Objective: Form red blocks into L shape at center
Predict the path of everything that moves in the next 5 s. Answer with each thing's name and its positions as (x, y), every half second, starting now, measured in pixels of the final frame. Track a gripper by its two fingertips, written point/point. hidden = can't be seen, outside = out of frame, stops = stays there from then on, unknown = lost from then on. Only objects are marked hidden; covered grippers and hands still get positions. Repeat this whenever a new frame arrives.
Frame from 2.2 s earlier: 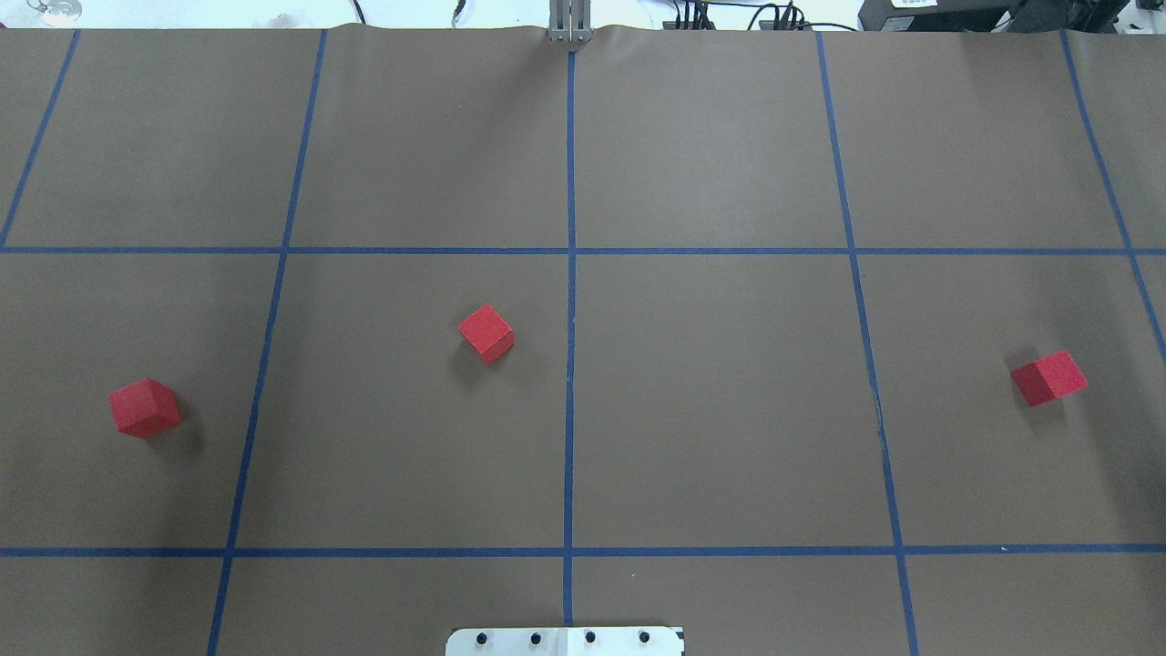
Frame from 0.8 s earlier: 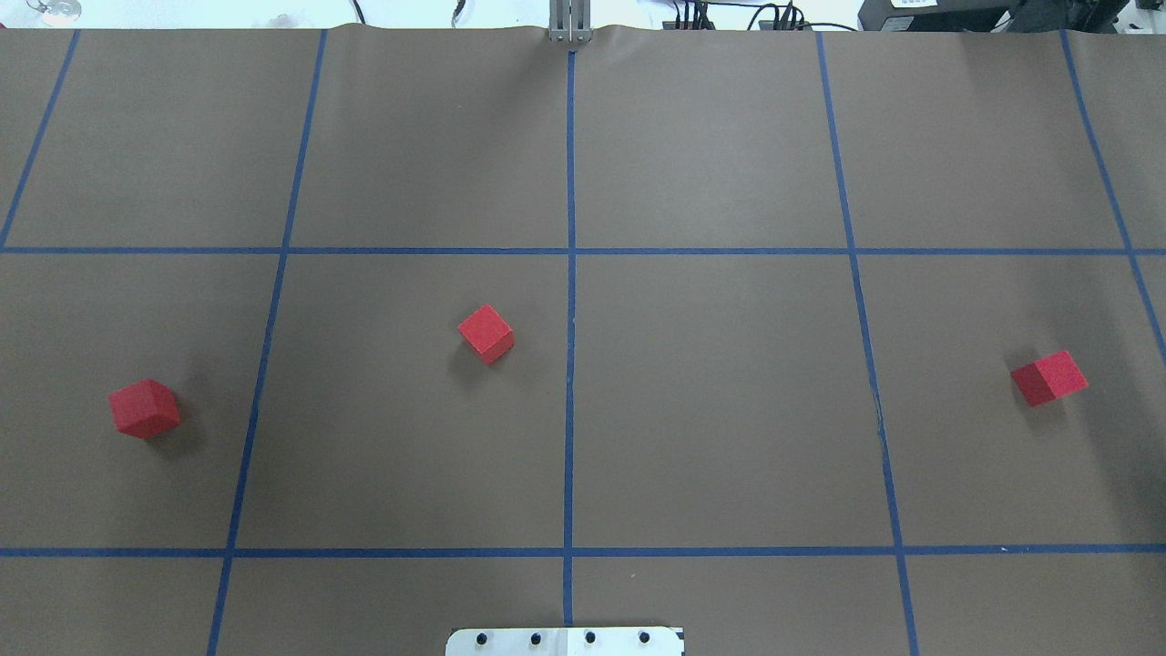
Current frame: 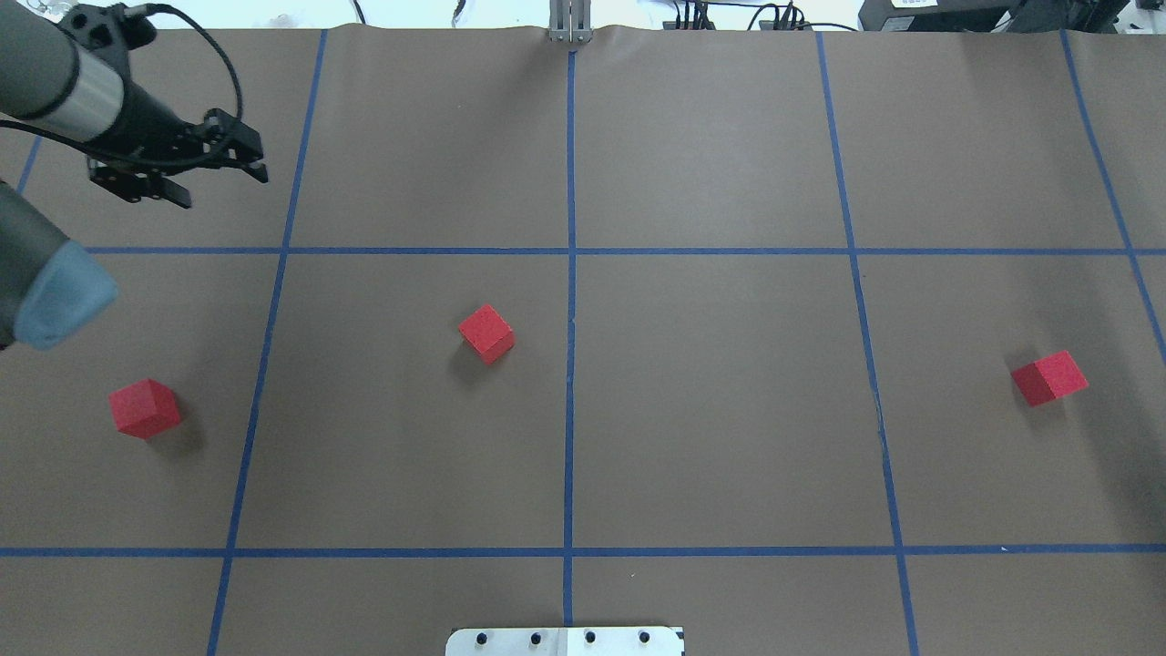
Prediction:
red cube: (486, 333) (486, 333) (486, 333) (486, 333) (486, 333) (489, 332) (511, 319) (559, 284) (568, 271) stops
robot's left gripper: (236, 216)/(306, 190) (369, 291)/(434, 257) (439, 321)/(500, 287) (452, 341)/(511, 308) (453, 346)/(511, 314) (469, 338)/(504, 320) (488, 315)/(525, 303) (546, 277)/(583, 273) (548, 262)/(585, 262) stops

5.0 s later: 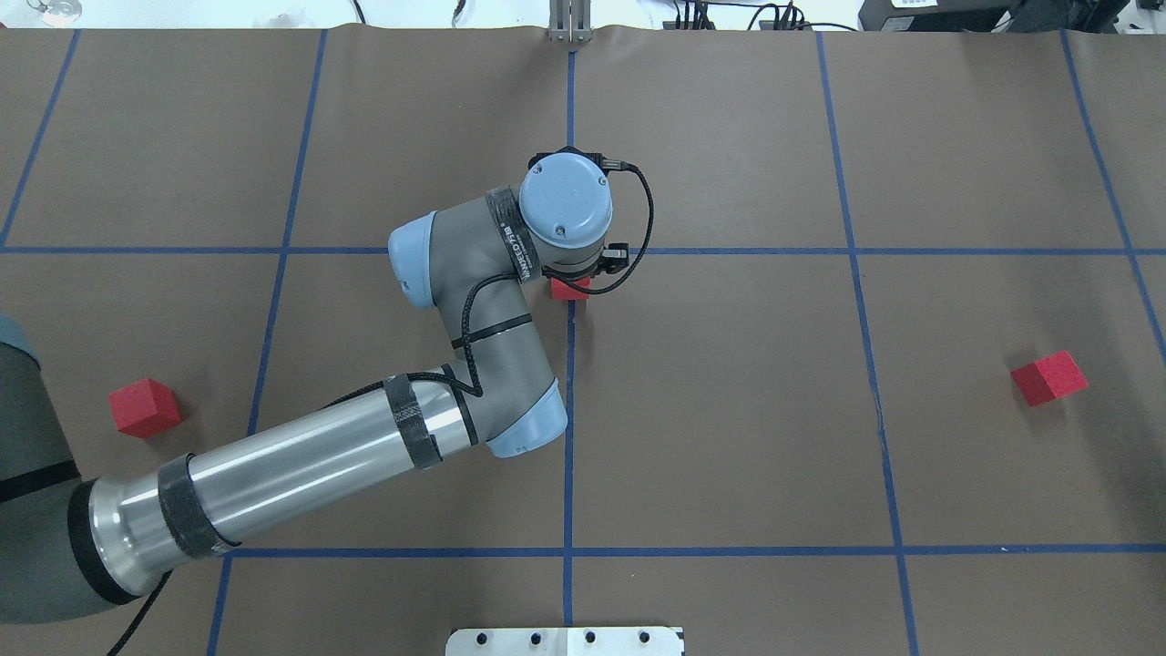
red cube: (1048, 377) (1048, 377) (1048, 377) (1048, 377) (1048, 377) (1048, 377) (1047, 377) (1042, 363) (837, 313) (648, 355) (568, 357)
robot's left gripper: (552, 269)/(589, 270) (541, 267)/(605, 267) (519, 203)/(589, 196) (422, 155)/(499, 143) (392, 153)/(470, 142) (387, 154)/(465, 144) (378, 156)/(455, 147) (310, 169)/(388, 162) (115, 222)/(199, 234) (43, 257)/(129, 274) (41, 258)/(128, 274)
robot's right gripper: outside outside outside (1049, 312)/(1103, 289) (1037, 362)/(1091, 334) (1033, 390)/(1085, 363) (1039, 397)/(1077, 377) (1010, 369)/(1040, 352) (817, 337)/(852, 322) (605, 386)/(646, 375) (543, 375)/(583, 367)

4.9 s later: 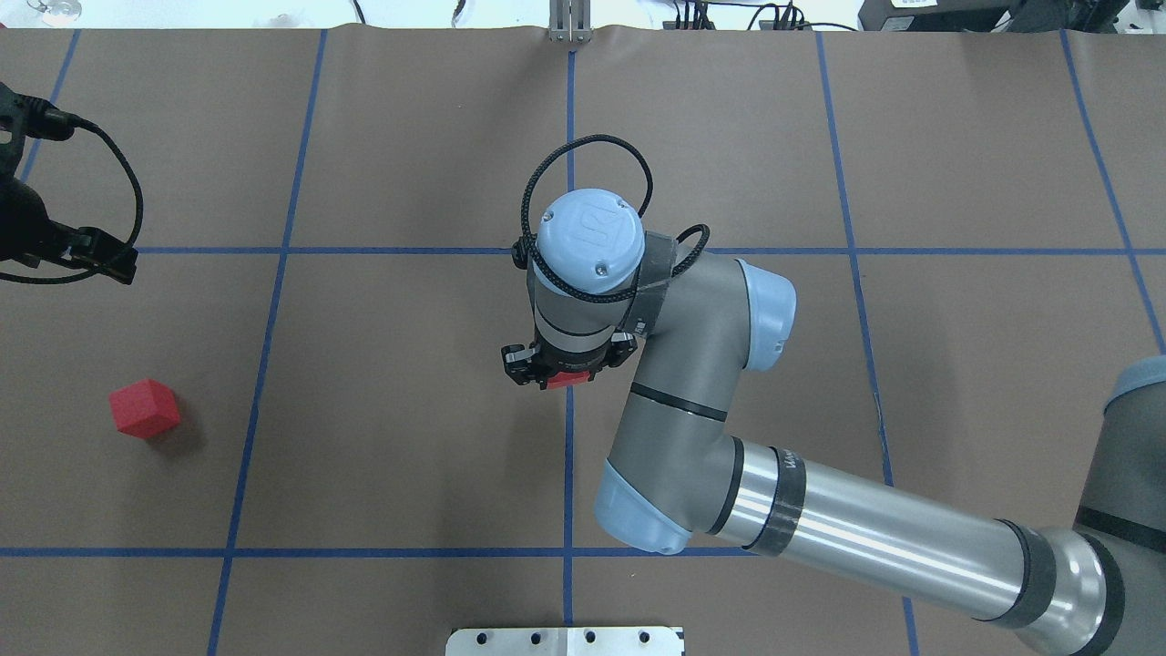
red cube: (567, 363) (572, 339) (583, 319) (583, 306) (573, 301) stops
robot's left gripper: (41, 258)/(127, 274) (43, 257)/(129, 273) (46, 255)/(133, 271) (47, 255)/(133, 271) (48, 254)/(134, 271) (49, 255)/(135, 271) (48, 254)/(134, 270) (48, 255)/(134, 271) (50, 253)/(136, 270) (50, 254)/(137, 268) (47, 281)/(135, 280)
robot's right gripper: (546, 381)/(587, 373) (551, 356)/(589, 349) (571, 330)/(608, 324) (562, 322)/(600, 318) (553, 318)/(590, 315) (552, 316)/(589, 313) (555, 316)/(592, 313) (558, 315)/(595, 312) (555, 310)/(599, 306) (545, 298)/(608, 293) (548, 257)/(616, 256)

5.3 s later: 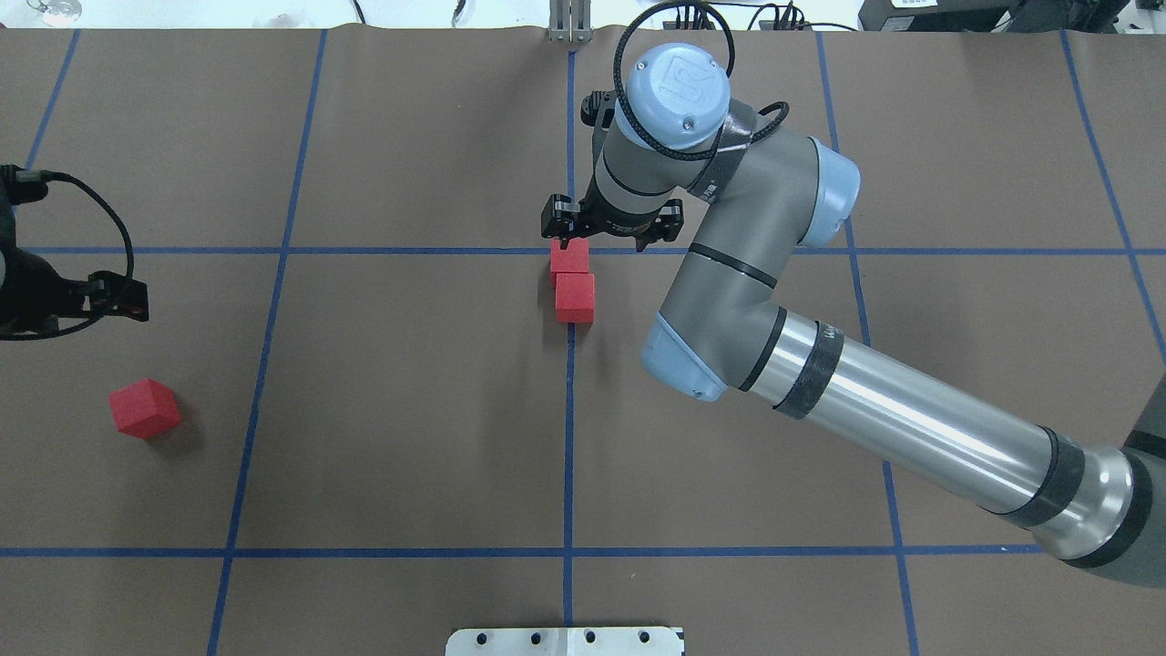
red cube: (144, 408) (144, 408) (144, 408) (144, 408) (150, 407) (190, 371) (292, 294) (416, 234) (484, 223) (511, 238) (522, 252)
robot's left gripper: (59, 322)/(143, 311) (90, 386)/(172, 369) (92, 403)/(169, 386) (100, 409)/(175, 393) (113, 408)/(178, 394) (145, 383)/(188, 372) (291, 289)/(327, 267) (423, 237)/(442, 208) (473, 234)/(482, 202) (507, 260)/(513, 228) (514, 266)/(518, 234)
robot's right gripper: (564, 243)/(633, 244) (577, 240)/(646, 242) (581, 242)/(650, 244) (585, 245)/(654, 247) (590, 247)/(658, 249) (595, 248)/(664, 250) (664, 247)/(732, 247) (751, 262)/(816, 251) (760, 264)/(826, 251) stops

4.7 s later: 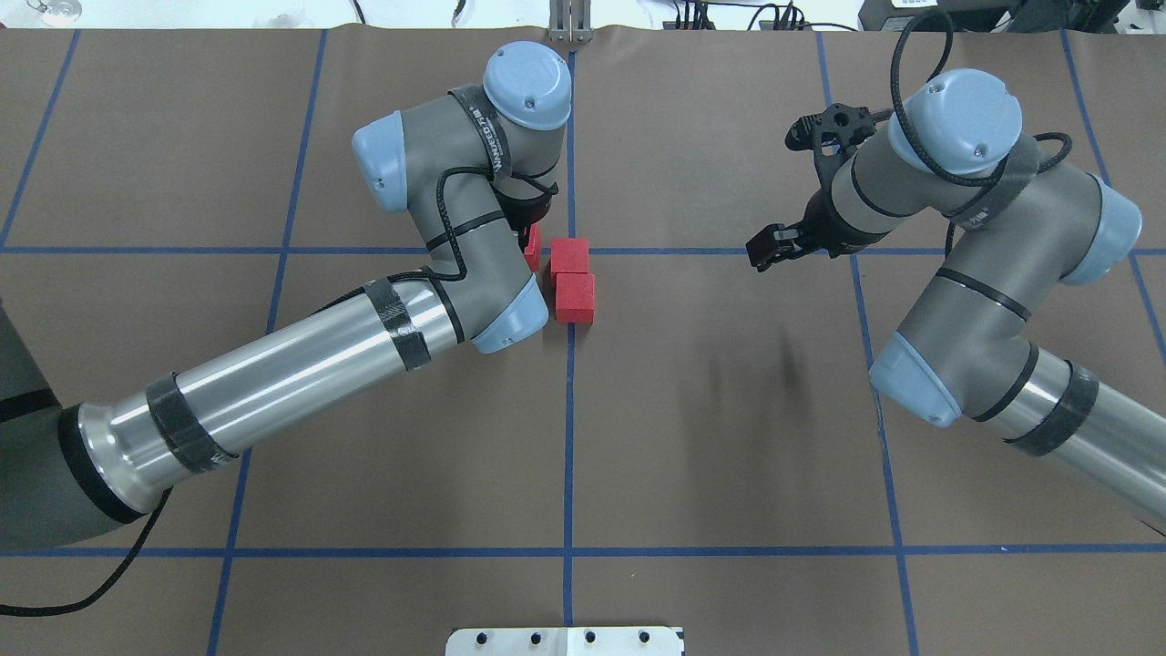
robot's left gripper: (512, 263)/(516, 230) (516, 273)/(521, 241) (520, 281)/(525, 249) (522, 279)/(527, 247) (523, 279)/(527, 246) (524, 278)/(529, 246) (526, 278)/(531, 245) (523, 284)/(533, 235) (504, 275)/(518, 219) (382, 284)/(427, 232) (116, 249)/(202, 226)
robot's right gripper: (760, 263)/(826, 250) (760, 264)/(825, 251) (758, 264)/(824, 251) (759, 263)/(824, 250) (759, 262)/(825, 250) (760, 261)/(826, 249) (760, 260)/(826, 248) (760, 258)/(826, 246) (760, 252)/(827, 241) (807, 202)/(876, 196) (991, 175)/(1061, 158)

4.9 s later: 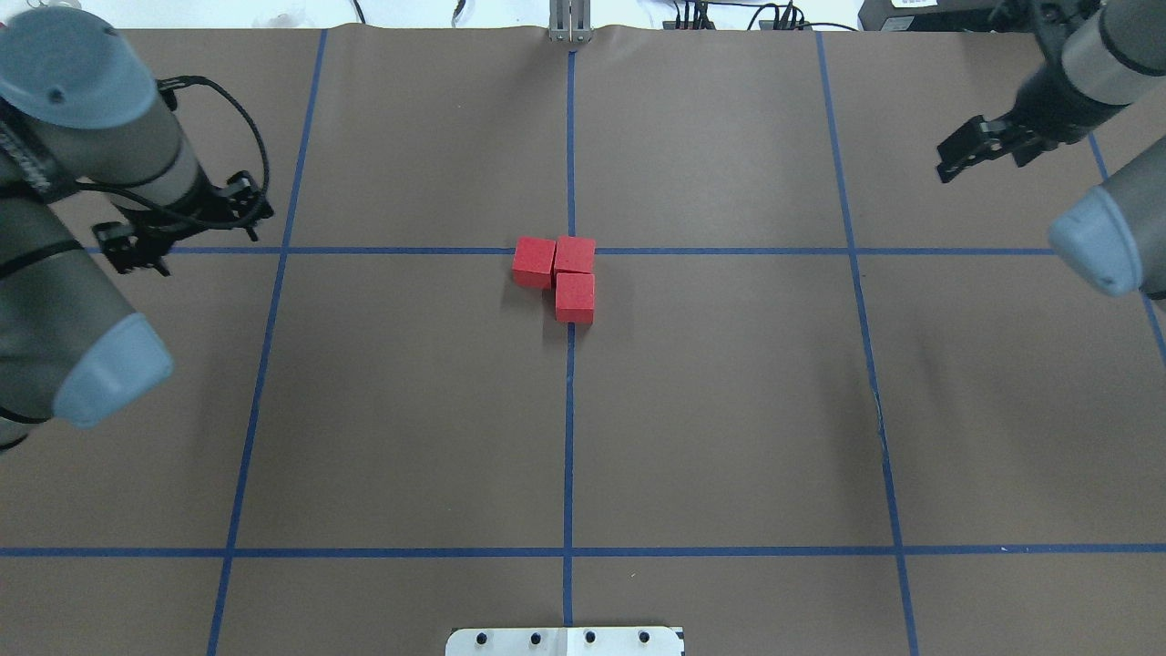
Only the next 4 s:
robot's left gripper: (177, 268)/(256, 236) outside/(25, 202) outside outside outside outside outside stops
robot's right gripper: (937, 176)/(1007, 161) (1141, 202)/outside outside outside outside outside outside outside outside

